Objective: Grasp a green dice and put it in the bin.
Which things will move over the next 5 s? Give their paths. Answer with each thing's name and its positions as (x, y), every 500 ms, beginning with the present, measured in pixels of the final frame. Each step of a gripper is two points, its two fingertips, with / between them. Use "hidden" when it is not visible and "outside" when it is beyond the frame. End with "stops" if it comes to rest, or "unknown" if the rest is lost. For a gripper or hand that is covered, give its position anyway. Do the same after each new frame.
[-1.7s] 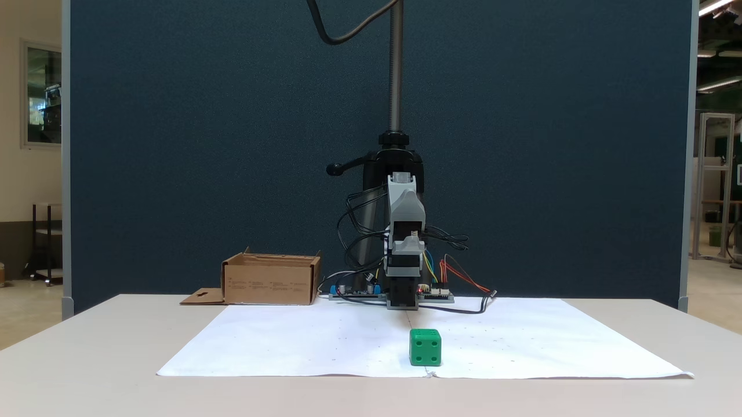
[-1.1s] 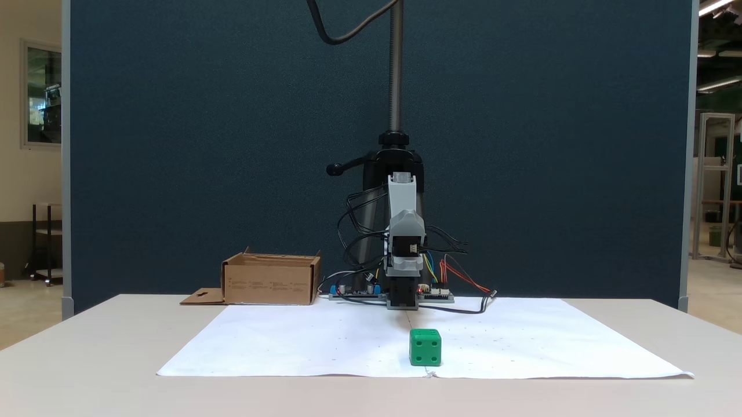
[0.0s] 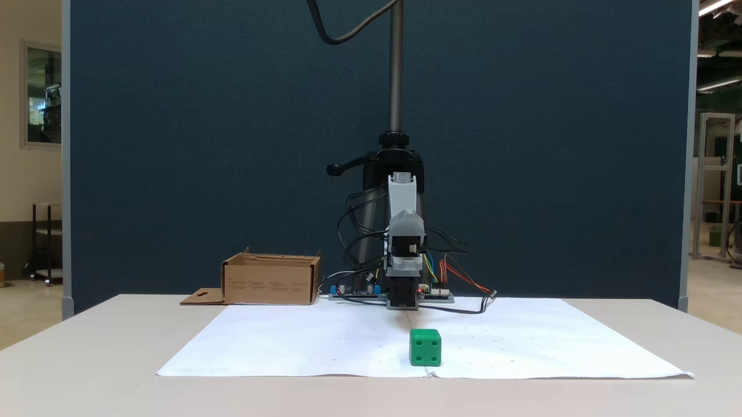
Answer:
gray robot gripper: (406, 210)/(406, 215) (406, 213)/(406, 218) (407, 212)/(407, 221) (411, 208)/(410, 225) (415, 203)/(413, 228) (425, 217)/(421, 233) (435, 229)/(430, 239) (442, 235)/(437, 246) (447, 263)/(441, 267) (442, 278)/(437, 281) (438, 293)/(433, 295)

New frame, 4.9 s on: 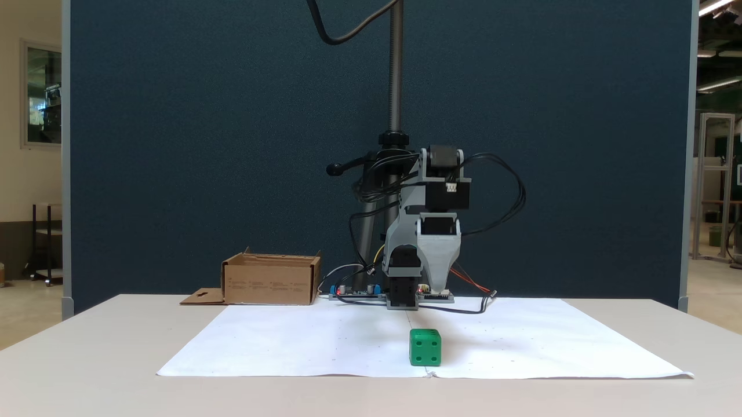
green dice: (425, 347) (425, 347) (425, 347) (425, 347) (425, 347) (425, 347) (425, 347) (425, 345) (424, 335) (423, 324) (414, 297)
gray robot gripper: (438, 291)/(434, 293) (436, 303)/(431, 304) (433, 316)/(429, 315) (430, 328)/(427, 326) (428, 340)/(425, 336) (425, 352)/(423, 346) (422, 362)/(420, 353) (420, 367)/(417, 356) (420, 355)/(418, 344) (420, 342)/(418, 332) (411, 312)/(411, 306)

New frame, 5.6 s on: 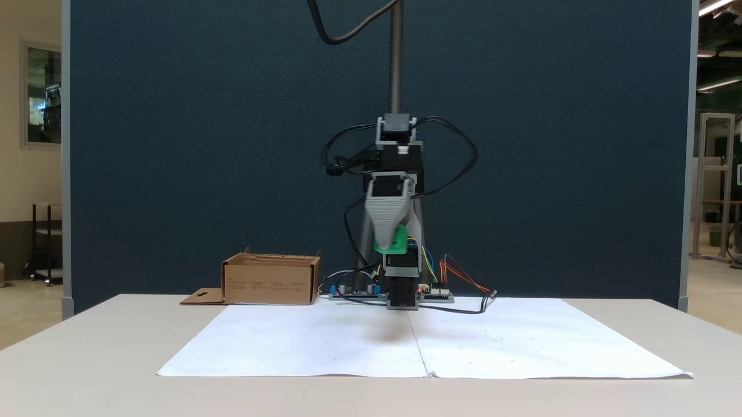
green dice: (391, 237) (314, 235) (276, 225) (268, 237) (269, 249) hidden hidden hidden hidden hidden hidden
gray robot gripper: (385, 246)/(390, 246) (296, 242)/(320, 242) (258, 231)/(287, 234) (251, 244)/(281, 246) (253, 255)/(282, 256) (248, 253)/(283, 258) (248, 228)/(284, 240) (290, 207)/(320, 224) (382, 205)/(393, 228) (425, 212)/(425, 243) (423, 225)/(422, 259)

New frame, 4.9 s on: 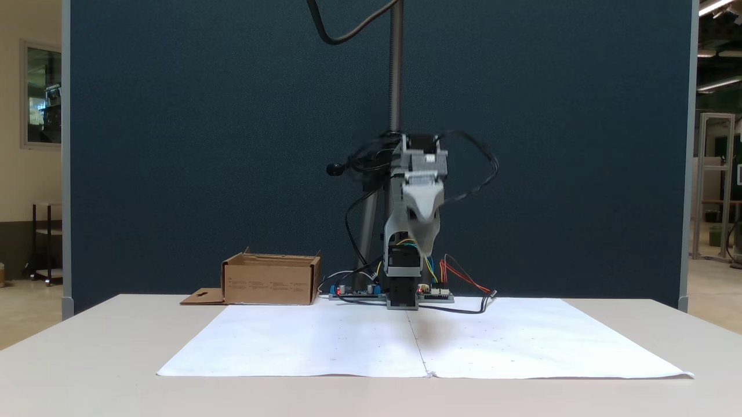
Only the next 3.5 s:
gray robot gripper: (425, 218)/(424, 255) (413, 254)/(412, 275) (402, 286)/(402, 294) (403, 289)/(403, 291) (407, 265)/(407, 267) (409, 236)/(408, 239) (410, 207)/(409, 211) (410, 190)/(409, 195)

